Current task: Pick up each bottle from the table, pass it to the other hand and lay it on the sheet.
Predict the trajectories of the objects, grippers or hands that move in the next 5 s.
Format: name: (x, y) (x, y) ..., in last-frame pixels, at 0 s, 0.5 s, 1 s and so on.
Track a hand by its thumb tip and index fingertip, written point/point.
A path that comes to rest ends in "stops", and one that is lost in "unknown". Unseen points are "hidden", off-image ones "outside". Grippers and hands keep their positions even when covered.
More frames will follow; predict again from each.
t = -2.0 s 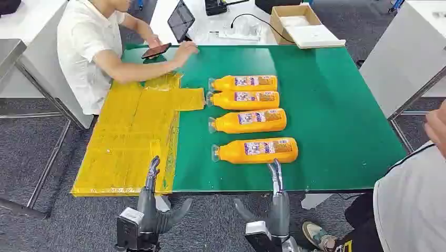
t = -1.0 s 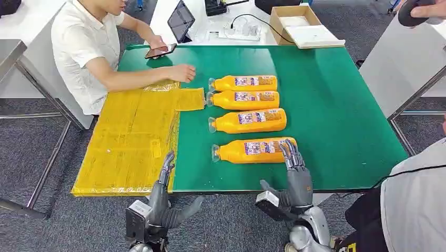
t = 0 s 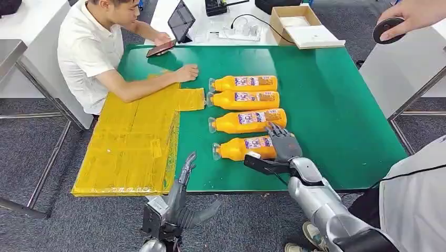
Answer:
orange detergent bottle: (255, 148) (250, 147) (237, 147) (224, 150) (210, 156) (197, 162) (187, 168) (176, 174) (166, 168) (157, 154) (155, 146)
white cup with black lid: (394, 31) (410, 29) (422, 23) hidden hidden (439, 107) hidden hidden hidden (346, 90) (351, 86)
left robot hand: (220, 200)/(194, 152) (219, 201)/(194, 151) (216, 200)/(190, 151) (213, 200)/(185, 152) (213, 202)/(186, 154) (210, 200)/(186, 155) (205, 194)/(185, 158) (200, 188)/(183, 160) (186, 179)/(174, 152) (167, 169)/(160, 137) (161, 160)/(159, 131)
right robot hand: (256, 162)/(267, 127) (254, 160)/(261, 129) (249, 162)/(250, 136) (237, 169)/(241, 141) (218, 178)/(223, 147) (204, 187)/(210, 152) (198, 197)/(202, 157) (191, 206)/(194, 161) (188, 214)/(191, 165) (188, 221)/(192, 168) (192, 224)/(189, 170)
human hand (seated person) on the right: (167, 40)/(157, 52) (165, 42)/(157, 54) (164, 44)/(156, 56) (165, 44)/(157, 56) (166, 44)/(157, 55) (165, 45)/(157, 55) (163, 46)/(157, 55) (161, 47)/(157, 55) (162, 45)/(158, 53) (164, 40)/(159, 49) (164, 40)/(158, 50)
human hand with red bracelet (standing person): (381, 38)/(377, 24) (400, 33)/(389, 22) (424, 63)/(409, 66) (441, 114)/(424, 133) (437, 96)/(419, 115) (437, 90)/(419, 108) (439, 102)/(425, 118) (442, 114)/(432, 128) (411, 103)/(399, 114) (356, 77)/(340, 84) (340, 63)/(321, 69)

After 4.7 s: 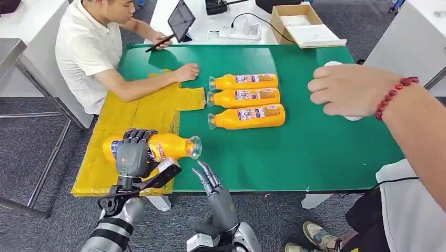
orange detergent bottle: (151, 148) (158, 145) (163, 145) (167, 145) (164, 146) (157, 144) (153, 118) (150, 91) (148, 76) stops
orange detergent bottle: (247, 118) (247, 118) (251, 119) (256, 123) (258, 158) (256, 155) (256, 151) (255, 146) (239, 149) (207, 160) (180, 171)
smartphone: (160, 43) (160, 46) (160, 49) (160, 51) stops
white cup with black lid: (344, 90) (358, 81) hidden hidden (443, 14) (436, 14) (439, 10) (441, 7) (442, 6) hidden hidden
left robot hand: (157, 164)/(154, 131) (164, 156)/(163, 130) (155, 138)/(137, 105) (143, 120)/(105, 79) (112, 127)/(56, 100) (121, 148)/(58, 120) (125, 149)/(66, 120) (130, 150)/(74, 121) (148, 159)/(99, 128) (183, 178)/(143, 142) (203, 190)/(174, 151)
right robot hand: (194, 224)/(193, 169) (191, 224)/(185, 172) (194, 220)/(190, 172) (197, 216)/(197, 171) (207, 211)/(209, 167) (248, 176)/(255, 140) (254, 169)/(260, 138) (260, 162)/(266, 135) (251, 165)/(255, 138) (223, 179)/(227, 147) (199, 193)/(201, 157)
human hand (seated person) on the left: (192, 65)/(199, 68) (192, 66)/(198, 69) (209, 91)/(216, 95) (227, 119)/(235, 127) (219, 149)/(229, 163) (185, 139)/(191, 149) (185, 118)/(192, 126) (185, 97)/(192, 102) (186, 85)/(193, 89) stops
human hand (seated person) on the right: (164, 38)/(160, 48) (163, 42)/(157, 51) (162, 44)/(156, 53) (161, 47)/(156, 54) (167, 47)/(159, 56) stops
human hand with red bracelet (standing person): (332, 67)/(314, 72) (347, 59)/(327, 66) outside outside outside (428, 19)/(419, 7) (432, 18)/(424, 8) (437, 18)/(429, 9) (439, 17)/(431, 10) outside outside

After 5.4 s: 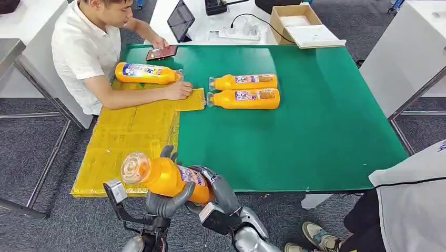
orange detergent bottle: (171, 179) (174, 178) (164, 171) (160, 161) (156, 152) (157, 149) (164, 151) (164, 152) (159, 145) (154, 138) (149, 127)
orange detergent bottle: (244, 99) (244, 99) (244, 99) (244, 99) (244, 99) (243, 100) (245, 100) (245, 100) (249, 121) (252, 141) (255, 157)
white cup with black lid: hidden hidden hidden hidden (328, 93) (383, 75) (431, 28) hidden hidden hidden (391, 27)
left robot hand: (192, 183)/(169, 146) (193, 181)/(178, 160) (185, 172)/(169, 155) (174, 168)/(165, 145) (164, 164)/(161, 135) (167, 160)/(167, 134) (192, 173)/(196, 132) (199, 168)/(190, 126) (186, 172)/(163, 131) (173, 176)/(137, 136) (164, 179)/(118, 139)
right robot hand: (188, 205)/(187, 167) (190, 206)/(193, 168) (178, 219)/(183, 165) (193, 216)/(187, 165) (208, 213)/(191, 166) (204, 207)/(187, 167) (200, 211)/(182, 174) (201, 211)/(185, 175) (237, 197)/(231, 161) (273, 183)/(277, 147) (299, 172)/(310, 136)
human hand (seated person) on the left: (186, 84)/(193, 87) (186, 84)/(193, 87) (186, 84)/(193, 87) (186, 84)/(193, 87) (185, 84)/(192, 87) (185, 85)/(192, 88) (191, 85)/(198, 88) (208, 83)/(217, 86) (198, 101)/(205, 107) (188, 119)/(193, 127) (179, 126)/(183, 137)
human hand with red bracelet (standing person): outside outside (429, 115)/(404, 139) (379, 95)/(357, 111) (330, 76)/(310, 84) (400, 37)/(358, 50) (422, 7)/(397, 14) outside outside outside (385, 32)/(368, 23)

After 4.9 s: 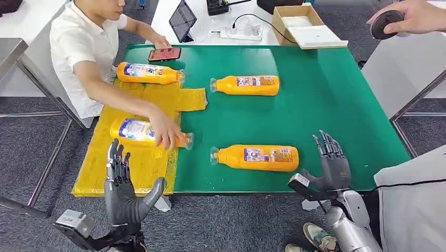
orange detergent bottle: (150, 133) (148, 104) (146, 88) stops
orange detergent bottle: (255, 157) (255, 157) (253, 155) (251, 150) (250, 147) (240, 154) (231, 139) (228, 138) (206, 153) (185, 168) (169, 178)
white cup with black lid: (392, 25) (391, 33) (387, 41) (379, 48) (388, 41) (435, 14) (445, 33) (445, 102) hidden hidden hidden
left robot hand: (162, 179)/(116, 140) (171, 178)/(127, 137) (178, 178)/(137, 135) (184, 179)/(146, 136) (185, 181)/(150, 136) (180, 179)/(142, 136) (165, 182)/(136, 144) (167, 184)/(146, 148) (175, 187)/(150, 153) (184, 190)/(155, 158) (190, 192)/(159, 162)
right robot hand: (302, 171)/(314, 136) (288, 176)/(294, 137) (277, 174)/(281, 137) (274, 165)/(279, 134) (272, 162)/(277, 137) (268, 171)/(267, 145) (249, 166)/(259, 132) (244, 165)/(256, 130) (225, 180)/(229, 142) (206, 195)/(201, 154) (190, 209)/(182, 164)
human hand (seated person) on the left: (180, 133)/(184, 143) (175, 100)/(180, 110) (174, 87)/(180, 96) (178, 103)/(184, 108) stops
human hand with red bracelet (standing person): (385, 30)/(368, 22) (389, 39)/(367, 31) (385, 48)/(365, 38) (371, 56)/(362, 42) (378, 44)/(370, 36) (418, 8)/(414, 25) (439, 17)/(427, 47) (438, 70)/(424, 101) outside outside outside

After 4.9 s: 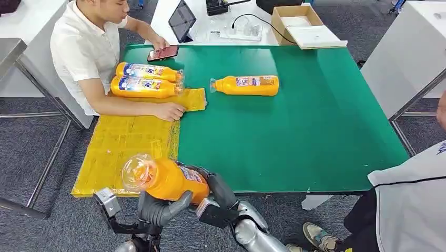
orange detergent bottle: (168, 180) (171, 174) (167, 142) (162, 141) (166, 148) (171, 146) (169, 146) (167, 146) (154, 139) (145, 109) (141, 103)
orange detergent bottle: (245, 86) (245, 86) (245, 86) (245, 86) (245, 86) (245, 86) (251, 121) (257, 157) (248, 155) (247, 154) (244, 152)
white cup with black lid: hidden hidden (371, 70) (343, 93) (379, 64) (425, 35) hidden hidden (412, 21) (381, 46) (371, 54)
left robot hand: (190, 193)/(159, 162) (191, 188)/(157, 164) (169, 159)/(155, 127) (167, 152)/(166, 123) (172, 159)/(172, 130) (188, 159)/(183, 120) (157, 162)/(135, 127) (126, 166)/(86, 134) (137, 170)/(89, 135) (152, 165)/(107, 132) (164, 163)/(123, 129)
right robot hand: (191, 207)/(180, 164) (185, 219)/(189, 166) (197, 235)/(183, 189) (185, 239)/(176, 189) (183, 240)/(173, 188) (186, 238)/(174, 191) (210, 218)/(222, 173) (235, 198)/(271, 155) (266, 181)/(286, 143) (268, 175)/(275, 134) (263, 168)/(267, 132)
human hand (seated person) on the left: (179, 105)/(186, 109) (179, 105)/(186, 109) (179, 105)/(186, 109) (179, 105)/(186, 109) (179, 105)/(186, 109) (176, 103)/(183, 107) (198, 123)/(205, 132) (220, 143)/(226, 156) (197, 137)/(204, 149) (178, 103)/(184, 114) (164, 109)/(171, 118)
human hand with red bracelet (standing person): outside outside (362, 38)/(337, 45) (331, 70)/(309, 79) (389, 28)/(341, 52) (390, 3)/(364, 33) outside outside (408, 25)/(384, 20) (376, 52)/(356, 47) (364, 62)/(351, 50)

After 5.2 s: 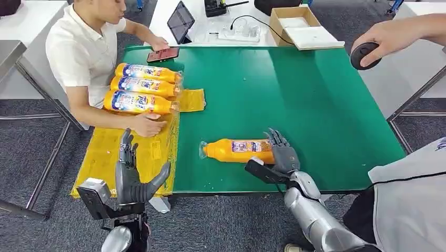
orange detergent bottle: (242, 151) (240, 148) (233, 139) (222, 125) (211, 111) (164, 157) (164, 151) (164, 157) (171, 155) (167, 158) (164, 161)
white cup with black lid: (369, 55) (378, 46) hidden hidden hidden hidden hidden hidden hidden hidden hidden
left robot hand: (168, 163)/(129, 129) (169, 164)/(131, 129) (169, 166)/(132, 132) (171, 170)/(136, 135) (172, 175)/(141, 139) (173, 178)/(138, 139) (173, 173)/(137, 139) (181, 180)/(152, 145) (183, 180)/(155, 145) (183, 179)/(157, 142) (183, 177)/(158, 139)
right robot hand: (261, 166)/(265, 132) (258, 162)/(262, 134) (250, 157)/(256, 129) (238, 150)/(248, 119) (227, 143)/(240, 108) (194, 181)/(196, 143) (187, 182)/(191, 145) (188, 186)/(191, 150) (192, 184)/(197, 150) (188, 188)/(192, 153) (184, 192)/(187, 157)
human hand (seated person) on the left: (159, 116)/(167, 123) (158, 109)/(168, 115) (160, 111)/(168, 117) (161, 111)/(168, 117) (162, 111)/(169, 116) (162, 111)/(169, 116) (160, 113)/(166, 116) (154, 120)/(160, 120) (151, 119)/(158, 120) (137, 117)/(144, 119) (123, 115)/(129, 118)
human hand (seated person) on the right: (165, 49)/(157, 56) (165, 50)/(157, 56) (164, 50)/(157, 56) (162, 49)/(156, 56) (160, 49)/(156, 56) (159, 49)/(156, 56) (160, 48)/(156, 55) (166, 44)/(176, 43) (121, 26)/(125, 31) outside outside
human hand with red bracelet (standing person): (362, 64)/(351, 49) (372, 50)/(357, 43) outside outside outside outside outside (443, 59)/(432, 80) outside outside outside

